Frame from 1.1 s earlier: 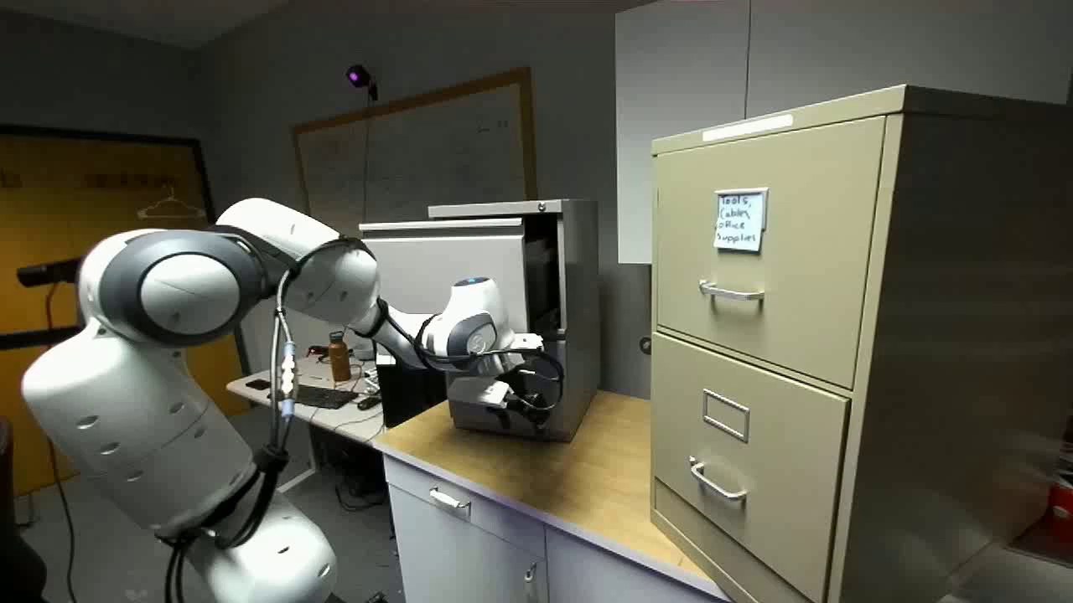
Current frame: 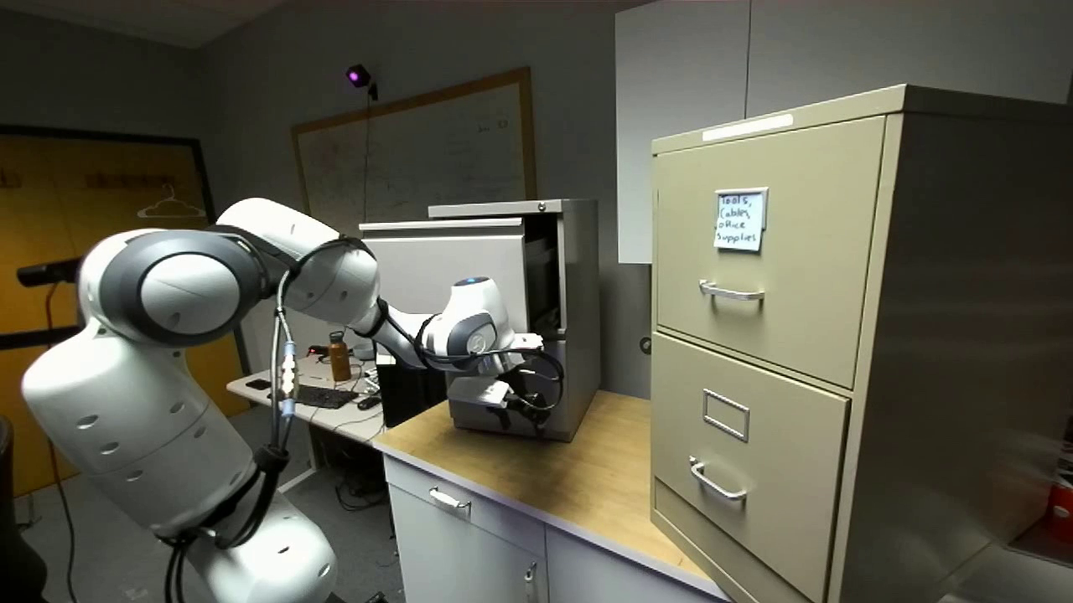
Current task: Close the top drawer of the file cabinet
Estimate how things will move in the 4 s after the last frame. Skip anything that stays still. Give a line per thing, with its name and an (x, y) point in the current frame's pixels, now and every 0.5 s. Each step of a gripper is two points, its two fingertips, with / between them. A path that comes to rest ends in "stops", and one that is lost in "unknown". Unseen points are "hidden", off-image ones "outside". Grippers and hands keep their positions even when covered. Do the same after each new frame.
gray file cabinet top drawer: (459, 290) (459, 290) (459, 290) (459, 290) (463, 288) (472, 284) (483, 279) (494, 274) (500, 271)
gripper: (542, 435)/(510, 428) (543, 420)/(511, 415) (542, 383)/(512, 379) (521, 344)/(508, 344) (508, 324)/(507, 324) (515, 316)/(514, 316) (512, 297)/(512, 297) (508, 280)/(508, 280) (516, 275)/(515, 275)

